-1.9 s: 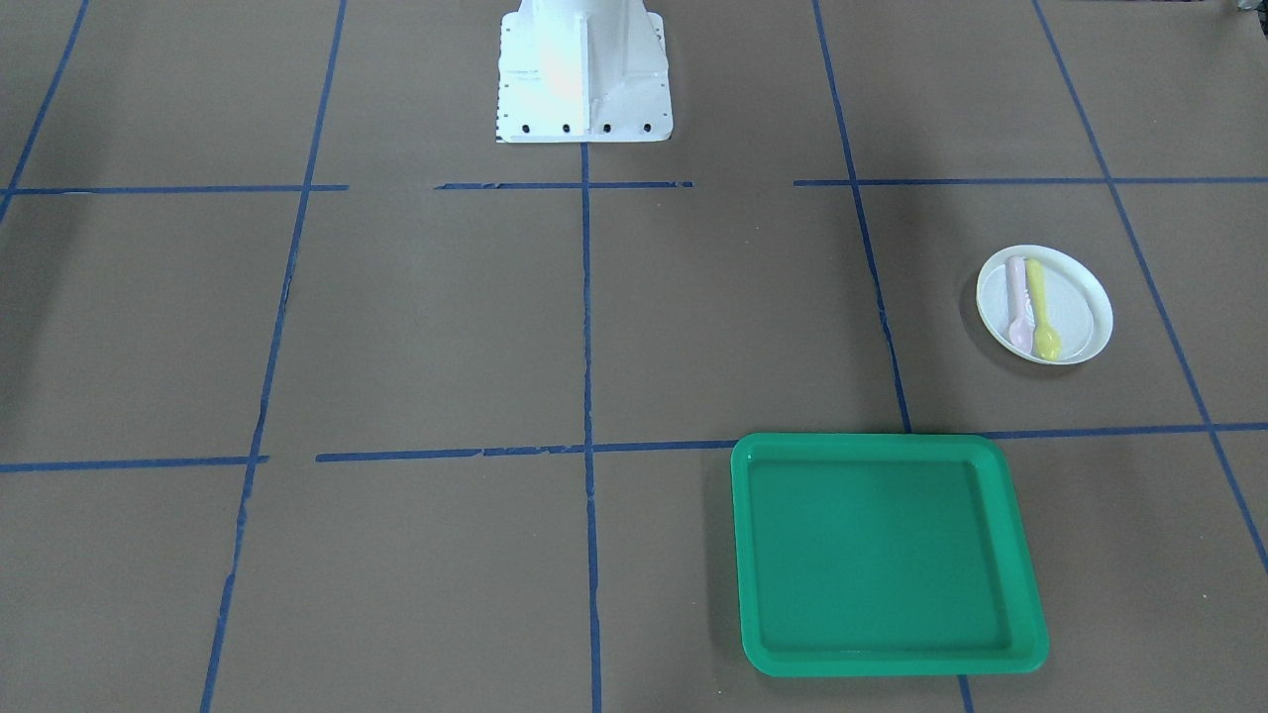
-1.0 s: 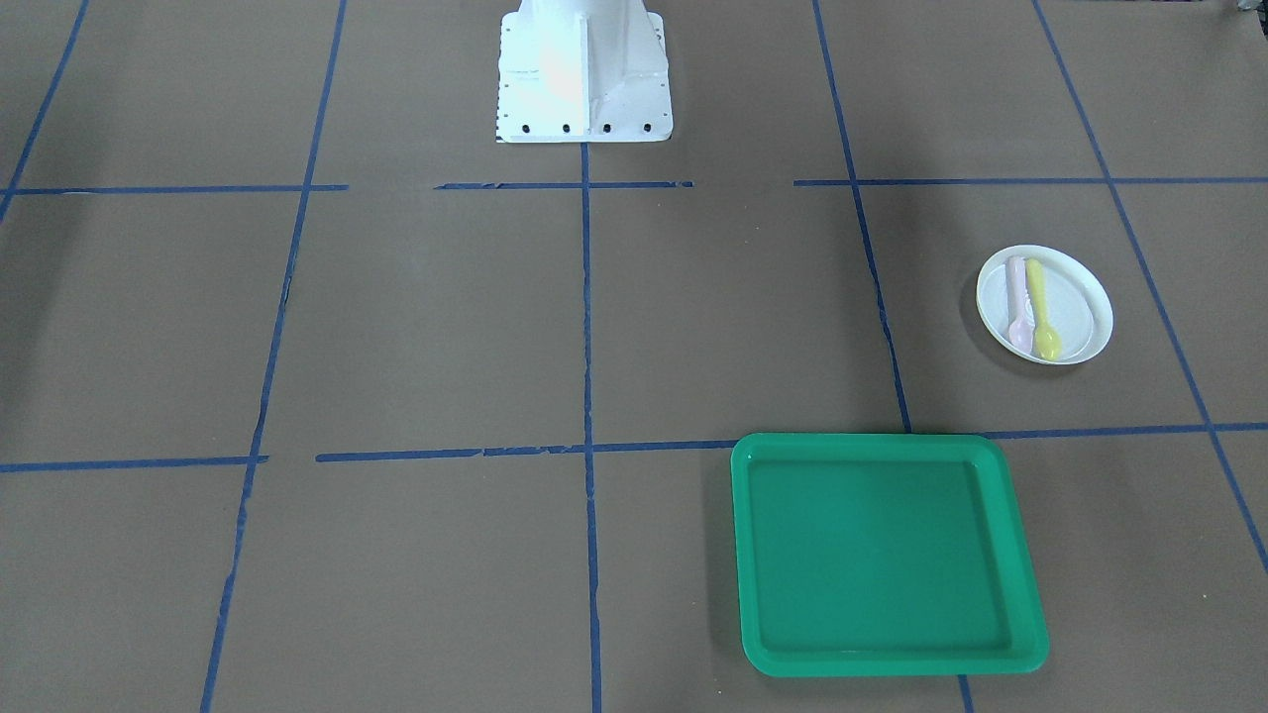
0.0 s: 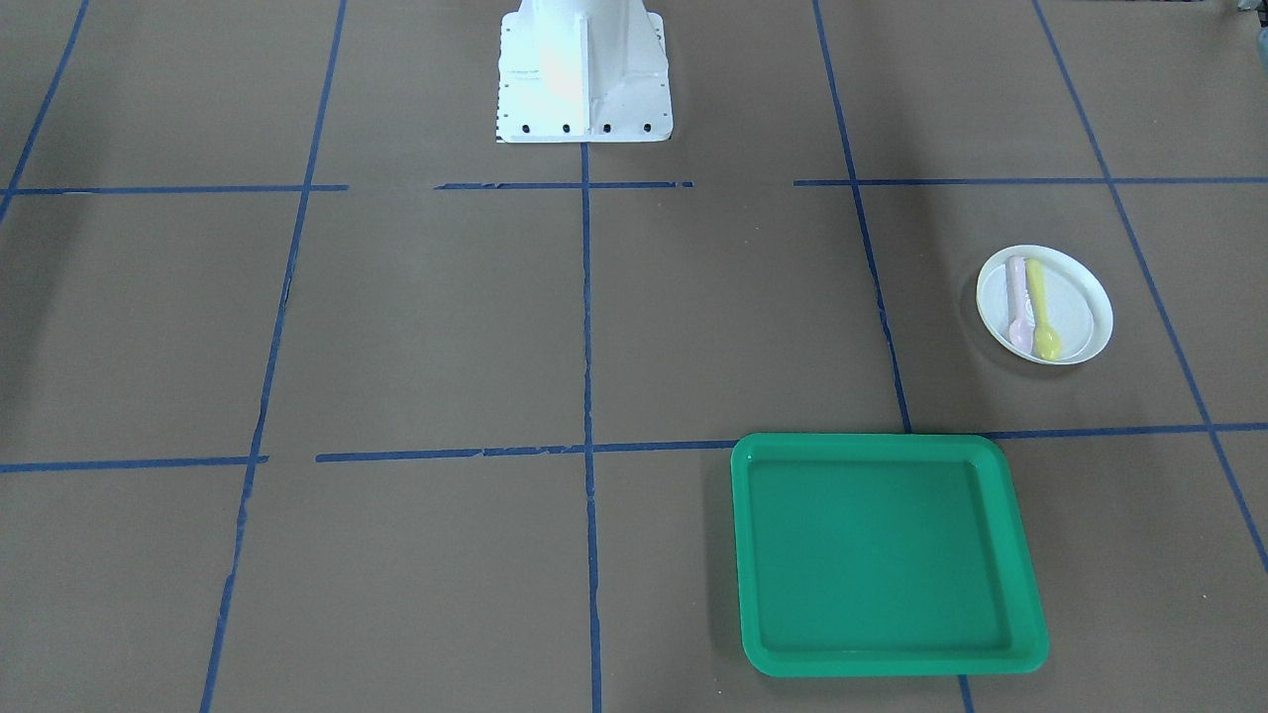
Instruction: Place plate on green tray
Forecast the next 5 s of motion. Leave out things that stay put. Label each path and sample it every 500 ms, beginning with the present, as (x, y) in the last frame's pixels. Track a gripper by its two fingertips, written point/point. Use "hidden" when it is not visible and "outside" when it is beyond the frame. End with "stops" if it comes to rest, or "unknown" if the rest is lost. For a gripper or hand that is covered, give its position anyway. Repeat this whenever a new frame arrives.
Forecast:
white plate with two spoons: (1044, 305) (1044, 305) (1044, 305) (1044, 305) (1043, 305) (1040, 305) (1023, 297) (994, 281) (961, 306) (944, 376) (932, 458)
robot's left gripper: outside (1248, 290)/(1186, 277) (1152, 313)/(1096, 300) (1134, 328)/(1086, 316) (1120, 327)/(1086, 318) (1107, 325)/(1084, 319) (1085, 317)/(1083, 317) (1053, 297)/(1052, 297) (1021, 317)/(1019, 316) (1005, 380)/(1003, 380) (997, 460)/(996, 460)

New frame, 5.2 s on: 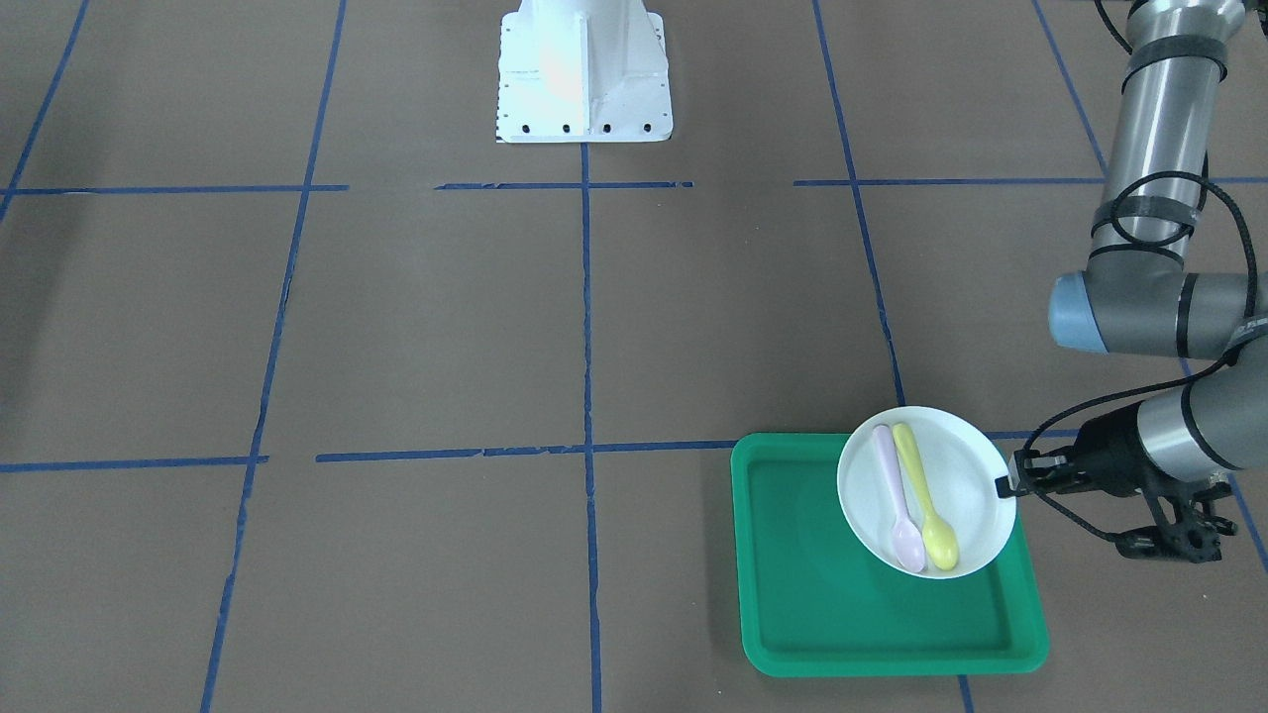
white plate with two spoons: (927, 493) (924, 535) (891, 539) (878, 538) (868, 537) stops
robot's left gripper: (1000, 490)/(998, 490) (997, 528)/(996, 528) (961, 531)/(959, 531) (944, 529)/(939, 528) (966, 529)/(913, 523) (1067, 513)/(1004, 499) (1200, 434)/(1132, 416) outside/(1229, 330) outside/(1262, 256) outside outside

